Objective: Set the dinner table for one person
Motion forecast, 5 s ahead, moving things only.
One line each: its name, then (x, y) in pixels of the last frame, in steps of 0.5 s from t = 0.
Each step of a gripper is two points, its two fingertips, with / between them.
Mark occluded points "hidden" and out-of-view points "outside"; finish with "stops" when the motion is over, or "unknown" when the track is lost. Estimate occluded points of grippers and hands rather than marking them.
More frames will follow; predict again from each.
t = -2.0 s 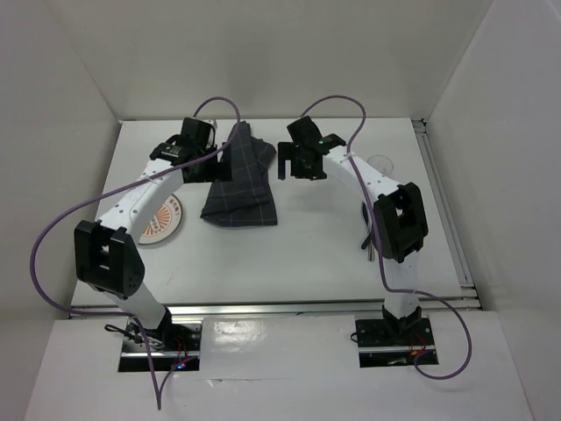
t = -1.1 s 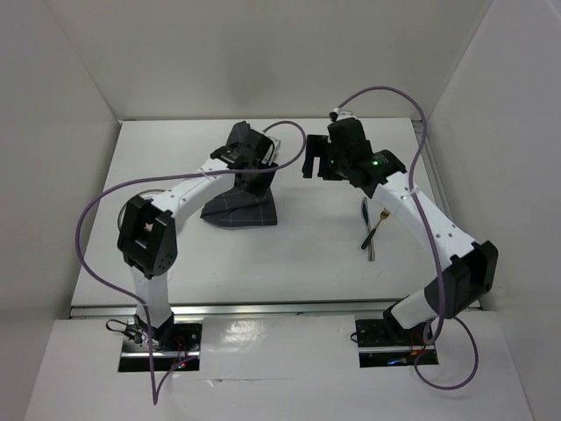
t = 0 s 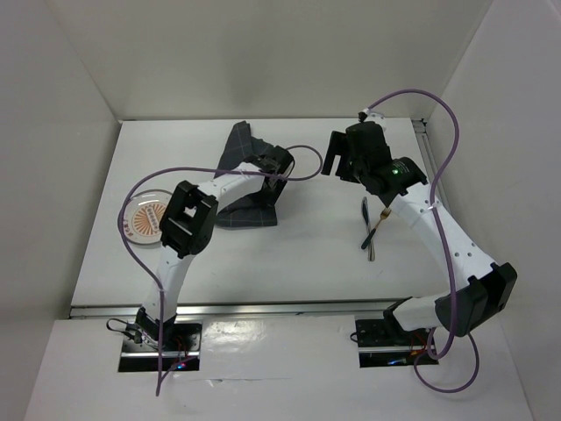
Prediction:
dark checked cloth placemat: (241, 182) (241, 182) (241, 182) (241, 182) (240, 182) (235, 190) (233, 190) (232, 188) (228, 174) (240, 134) (260, 156)
robot's left gripper: (255, 200)/(266, 206) (251, 196)/(270, 207) (252, 196)/(266, 204) (260, 190)/(260, 190) (214, 158)/(214, 158) (190, 172)/(190, 172) (180, 171)/(180, 171) (179, 175)/(179, 175) (165, 161)/(165, 161) (142, 110)/(142, 110) (144, 118)/(144, 118)
robot's right gripper: (327, 164)/(355, 170) (328, 166)/(357, 172) (330, 167)/(359, 174) (328, 168)/(357, 175) (311, 204)/(330, 208) (280, 225)/(296, 235) (282, 225)/(291, 235) (282, 223)/(288, 230) (285, 181)/(285, 181) (317, 76)/(317, 76) (354, 94)/(354, 94)

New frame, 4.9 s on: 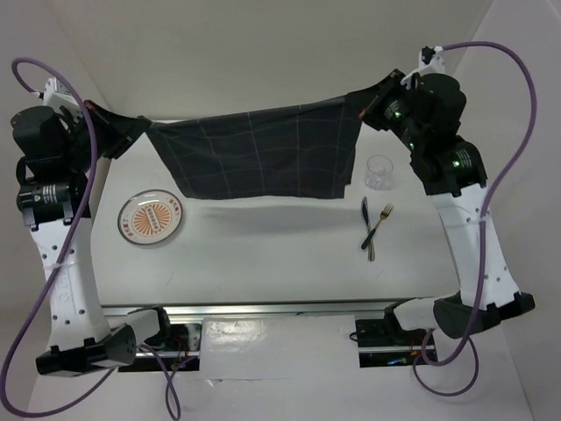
dark checked cloth placemat: (261, 153) (254, 158) (257, 126) (265, 142) (271, 177) (275, 187) (275, 188) (274, 190) stops
robot's left gripper: (145, 121)/(145, 121) (149, 101)/(149, 101) (172, 76)/(172, 76) (192, 156)/(192, 156) (183, 207)/(200, 189) (225, 206)/(225, 206) (225, 219)/(225, 219) (222, 218)/(222, 218) (208, 210)/(211, 209) (191, 197)/(192, 196) (216, 228)/(218, 227)
robot's right gripper: (350, 94)/(350, 94) (342, 95)/(342, 95) (335, 68)/(335, 68) (337, 139)/(337, 139) (334, 188)/(357, 201) (336, 188)/(336, 188) (336, 213)/(336, 213) (333, 220)/(333, 220) (331, 222)/(342, 225) (324, 184)/(328, 185) (320, 184)/(325, 185)

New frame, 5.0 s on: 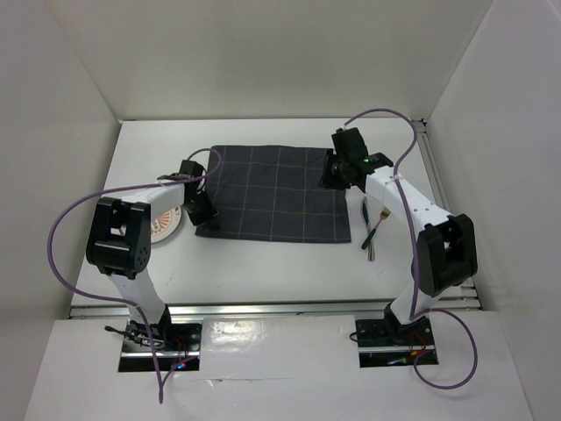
white plate with orange pattern: (150, 217) (150, 217) (150, 217) (150, 217) (152, 214) (157, 206) (148, 169) (223, 170) (276, 184) (276, 189) (276, 189)
robot's left gripper: (216, 228)/(218, 227) (215, 230)/(216, 229) (144, 214)/(158, 191) (139, 251)/(147, 224) (142, 252)/(147, 229) (145, 231)/(145, 231) (133, 192)/(133, 192) (199, 185)/(199, 185) (252, 192)/(252, 192) (246, 202)/(258, 191) (235, 191)/(256, 179)
robot's right gripper: (320, 184)/(325, 185) (321, 184)/(327, 185) (313, 177)/(334, 181) (309, 186)/(333, 189) (306, 187)/(332, 191) (306, 187)/(332, 191) (307, 185)/(333, 190) (315, 181)/(341, 187) (331, 172)/(357, 180) (337, 173)/(364, 183) (378, 157)/(401, 171)

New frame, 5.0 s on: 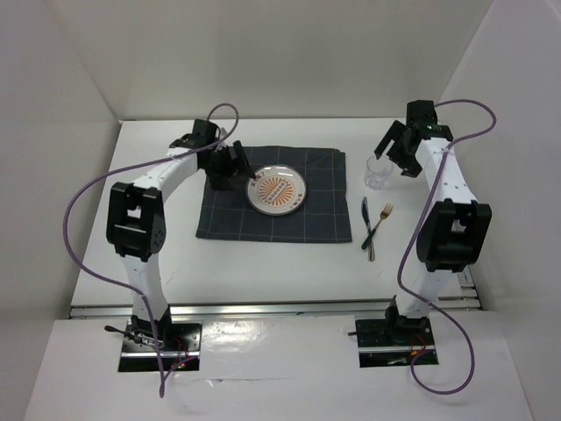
clear drinking glass: (379, 172) (378, 172) (363, 162) (329, 146) (329, 153) (330, 159) stops
robot's left gripper: (234, 188)/(255, 177) (225, 176)/(248, 168) (229, 178)/(252, 171) (229, 176)/(252, 168) (226, 183)/(250, 175) (224, 183)/(248, 175) (223, 173)/(247, 166) (239, 179)/(264, 179) (253, 190)/(278, 194) stops
robot's right gripper: (379, 158)/(402, 173) (383, 171)/(396, 179) (379, 157)/(380, 158) (340, 143)/(340, 143) (341, 153)/(342, 153) (332, 152)/(350, 158) (343, 147)/(368, 156) (362, 225)/(381, 238) (365, 229)/(377, 238) (365, 230)/(373, 236) (368, 232)/(372, 235)

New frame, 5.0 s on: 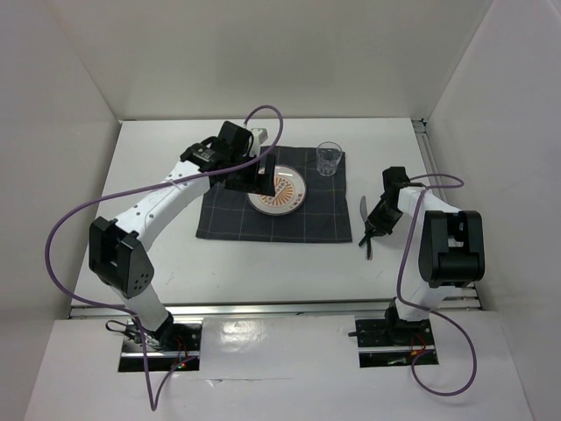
gold fork with dark handle: (375, 225) (376, 214) (365, 183) (289, 173) (238, 178) (234, 183) (232, 188) (231, 191) (226, 192) (233, 201) (233, 202)
robot's left gripper: (249, 190)/(274, 194) (246, 190)/(271, 193) (210, 174)/(236, 171) (165, 176)/(189, 162) (161, 189)/(185, 172) (168, 195)/(192, 180) stops
robot's right gripper: (368, 232)/(372, 235) (373, 223)/(376, 226) (365, 186)/(369, 188) (286, 176)/(291, 177) (233, 189)/(237, 190) (229, 194)/(232, 194) (228, 194)/(232, 194) (227, 201)/(231, 202) (222, 201)/(226, 202) (230, 212)/(233, 212) (220, 209)/(238, 211)

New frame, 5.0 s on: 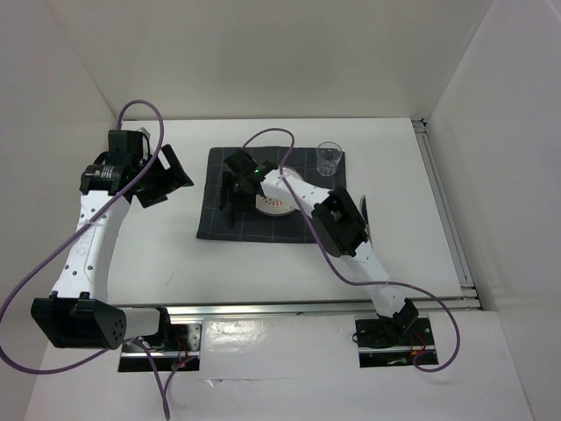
silver table knife: (366, 227) (366, 227) (366, 227) (366, 227) (368, 227) (371, 226) (373, 220) (358, 210) (330, 204) stops
robot's right gripper: (220, 209)/(238, 211) (238, 175)/(246, 176) (349, 214)/(364, 222) (361, 223)/(379, 231) (366, 234)/(380, 240) (369, 236)/(373, 237) (370, 230)/(373, 231) (363, 218)/(366, 219) (328, 212)/(331, 212) (327, 218)/(330, 218) (326, 213)/(329, 213)

